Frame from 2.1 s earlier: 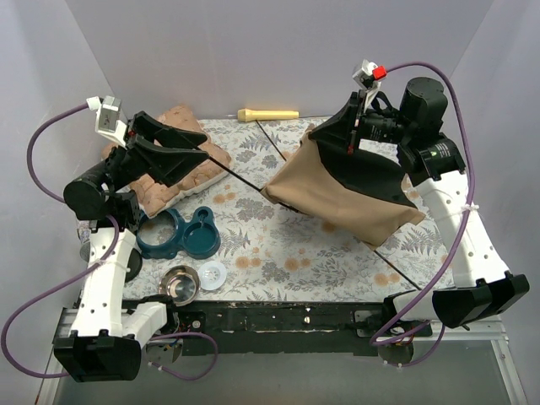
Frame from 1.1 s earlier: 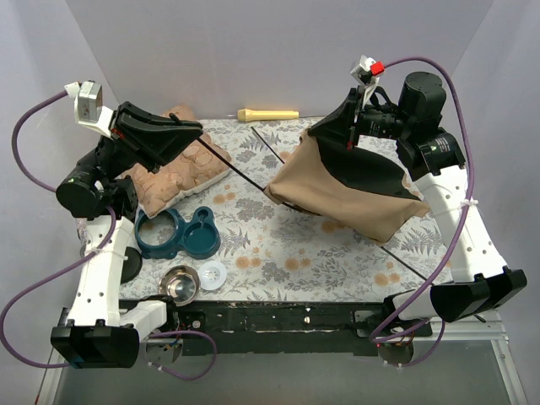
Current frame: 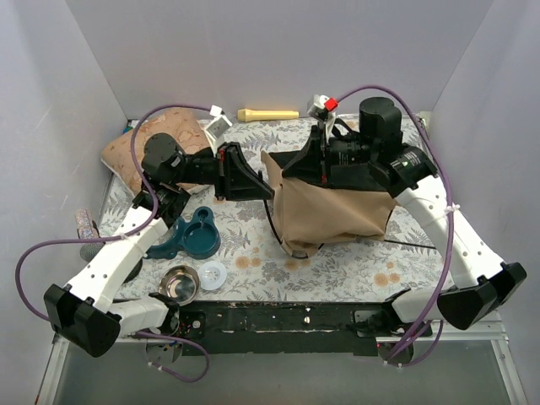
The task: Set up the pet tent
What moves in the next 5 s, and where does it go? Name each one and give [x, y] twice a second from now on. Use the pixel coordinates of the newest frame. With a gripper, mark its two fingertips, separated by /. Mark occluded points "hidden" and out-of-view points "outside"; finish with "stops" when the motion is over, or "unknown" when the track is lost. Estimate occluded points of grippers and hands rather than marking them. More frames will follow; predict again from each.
tan and black fabric pet tent: [331, 200] [335, 200] [336, 198] [341, 207] [343, 211] [343, 214] [342, 215] [342, 215] [336, 204] [334, 202] [333, 200]
thin black tent pole: [310, 247] [323, 254] [323, 254] [327, 266] [329, 272] [329, 275] [329, 275] [329, 275] [323, 267] stops
thin black tent pole: [346, 231] [359, 231] [354, 225] [359, 229] [360, 231] [361, 232] [361, 232] [361, 232] [347, 235] [344, 232] [344, 230]
robot's left gripper: [274, 194]/[273, 195] [287, 234]/[286, 236] [290, 241]/[289, 242] [290, 249]/[290, 250] [285, 258]/[285, 258] [282, 260]/[282, 261] [281, 261]/[281, 261] [281, 259]/[280, 260] [278, 248]/[278, 249] [274, 247]/[273, 248] [273, 245]/[273, 246]
robot's right gripper: [282, 170]/[282, 170] [290, 199]/[290, 199] [287, 200]/[287, 200] [285, 187]/[285, 187] [295, 185]/[297, 173] [297, 231]/[292, 205] [294, 248]/[284, 227] [286, 242]/[286, 242] [278, 220]/[278, 220] [272, 214]/[272, 214] [272, 209]/[272, 209]

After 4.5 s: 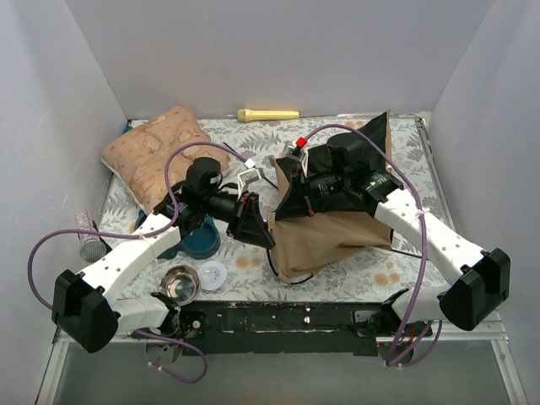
tan and black fabric pet tent: [334, 202] [333, 200] [333, 198] [334, 198] [334, 199] [335, 203] [336, 207] [337, 210] [345, 206] [346, 214] [345, 215]
thin black tent pole: [321, 266] [321, 265] [323, 266] [323, 266] [323, 267] [325, 271] [327, 274] [328, 274] [332, 265] [331, 270] [331, 271]
thin black tent pole: [344, 232] [344, 230] [344, 228] [344, 228] [344, 229] [345, 236] [346, 241] [348, 246] [355, 240] [357, 246] [358, 248]
robot's left gripper: [273, 247]/[273, 248] [273, 245]/[273, 246] [276, 246]/[276, 247] [278, 248]/[277, 249] [278, 248]/[277, 248] [277, 244]/[277, 245] [276, 239]/[276, 239] [277, 231]/[277, 232] [272, 240]/[274, 242] [268, 240]/[267, 246] [271, 232]/[271, 233]

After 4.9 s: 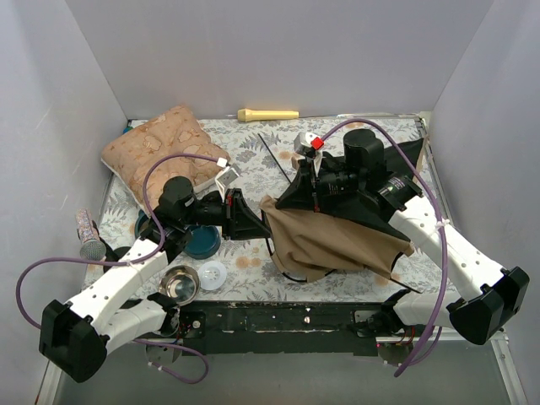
tan and black fabric pet tent: [345, 214] [346, 217] [347, 220] [348, 222] [348, 224] [342, 211] [313, 193] [340, 181] [353, 173] [363, 168] [367, 166]
thin black tent pole: [331, 271] [331, 273] [333, 277] [337, 281] [339, 283] [342, 271] [304, 251] [330, 234] [346, 229] [356, 226] [358, 221]
thin black tent pole: [357, 247] [362, 254] [367, 259] [370, 260] [374, 262] [362, 251] [326, 239] [353, 213] [364, 206] [370, 201] [367, 196]
robot's left gripper: [271, 232]/[271, 233] [271, 235]/[271, 236] [272, 238]/[272, 239] [275, 245]/[275, 246] [276, 244]/[276, 244] [267, 200]/[267, 199] [254, 174]/[255, 175] [283, 204]/[284, 205] [308, 225]/[309, 227] [312, 222]/[313, 224] [309, 220]/[311, 221]
robot's right gripper: [275, 204]/[275, 204] [275, 211]/[274, 197] [270, 206]/[270, 206] [271, 215]/[271, 215] [275, 225]/[272, 216] [294, 187]/[298, 158] [301, 153]/[317, 125] [290, 138]/[307, 112] [322, 156]/[345, 142] [347, 155]/[351, 154] [346, 127]/[377, 119]

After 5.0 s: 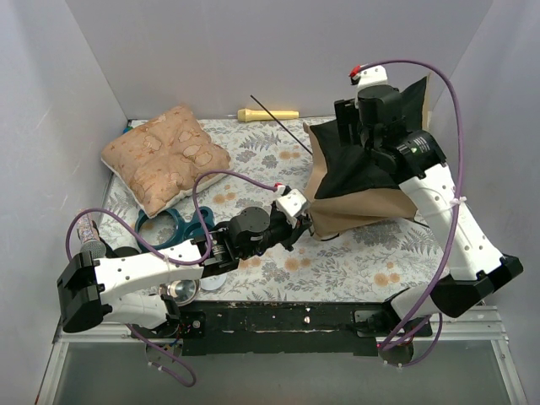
tan and black fabric pet tent: [367, 166] [365, 168] [334, 176] [308, 158] [304, 158] [313, 167] [323, 155] [316, 141] [321, 170] [306, 159] [305, 172]
thin black tent pole: [358, 221] [358, 222] [327, 226] [304, 199] [304, 190] [313, 197] [323, 189] [316, 176] [313, 206] [306, 192] [305, 202]
thin black tent pole: [367, 196] [370, 198] [333, 196] [308, 182] [302, 173] [315, 176] [313, 187] [337, 160] [358, 205] [327, 175] [309, 195]
robot's left gripper: [309, 220]/[311, 222] [310, 220]/[311, 222] [257, 166]/[281, 183] [240, 185]/[250, 220] [227, 167]/[247, 194] [238, 173]/[257, 200] [240, 183]/[256, 208] [254, 188]/[265, 205] [230, 161]/[243, 185] [233, 167]/[243, 190] [241, 182]/[241, 183]
robot's right gripper: [347, 127]/[379, 120] [363, 150]/[390, 150] [339, 132]/[339, 132] [328, 122]/[328, 122] [321, 116]/[321, 116] [329, 119]/[329, 119] [338, 108]/[338, 108] [335, 116]/[335, 116] [329, 122]/[329, 122] [326, 131]/[326, 131] [321, 137]/[325, 135]

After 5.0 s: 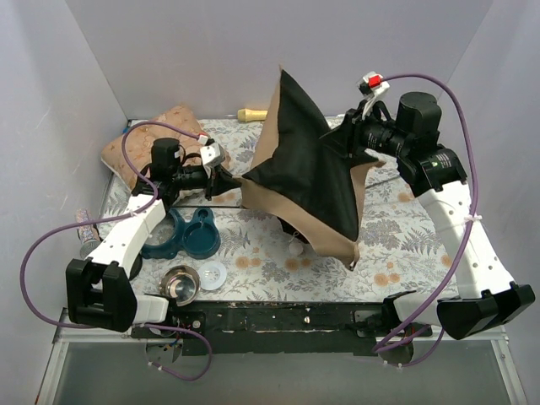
tan and black fabric pet tent: [305, 173] [308, 184] [310, 194] [313, 198] [315, 199] [317, 187] [322, 173] [322, 171] [321, 173] [329, 176] [332, 181]
thin black tent pole: [305, 202] [306, 219] [307, 233] [310, 237] [310, 239] [311, 225] [311, 215] [310, 214] [310, 217] [314, 220] [317, 226]
thin black tent pole: [308, 197] [301, 211] [295, 224] [272, 220] [267, 222] [274, 204] [273, 178] [267, 180] [267, 181] [270, 189] [272, 197]
robot's left gripper: [241, 182]/[241, 184] [239, 176]/[239, 178] [242, 179]/[243, 180] [245, 178]/[246, 180] [246, 181]/[247, 183] [206, 114]/[227, 132] [152, 110]/[174, 111] [163, 96]/[182, 101] [168, 87]/[180, 93] [163, 104]/[185, 119] [178, 96]/[183, 102]
robot's right gripper: [320, 138]/[326, 134] [288, 155]/[300, 125] [262, 185]/[265, 150] [250, 196]/[249, 171] [246, 186]/[246, 180] [265, 155]/[265, 155] [274, 128]/[274, 128] [271, 127]/[271, 127] [269, 131]/[269, 131] [275, 133]/[275, 133] [276, 143]/[276, 143]

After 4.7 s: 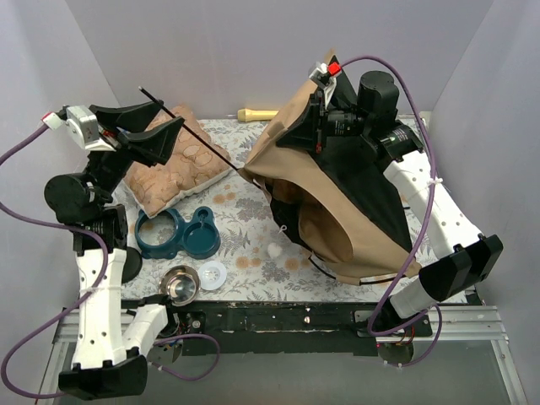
tan and black fabric pet tent: [332, 181] [332, 182] [333, 182] [322, 201] [319, 207] [320, 213] [321, 219] stops
thin black tent pole: [316, 225] [317, 227] [318, 227] [310, 245] [311, 257] [315, 265] [319, 269] stops
thin black tent pole: [270, 195] [273, 198] [276, 200] [281, 226] [290, 256] [298, 275] [302, 282] stops
robot's left gripper: [161, 99]/[180, 113] [180, 99]/[183, 104] [183, 105]/[185, 107] [226, 126]/[227, 128] [247, 173]/[248, 175] [251, 192]/[251, 193] [255, 198]/[255, 199] [256, 203]/[256, 204] stops
robot's right gripper: [276, 140]/[276, 140] [276, 144]/[276, 144] [275, 146]/[275, 146] [255, 148]/[255, 148] [250, 150]/[250, 150] [249, 158]/[249, 158] [249, 174]/[249, 174] [247, 174]/[247, 174] [246, 178]/[246, 178] [246, 181]/[246, 181] [248, 175]/[248, 175]

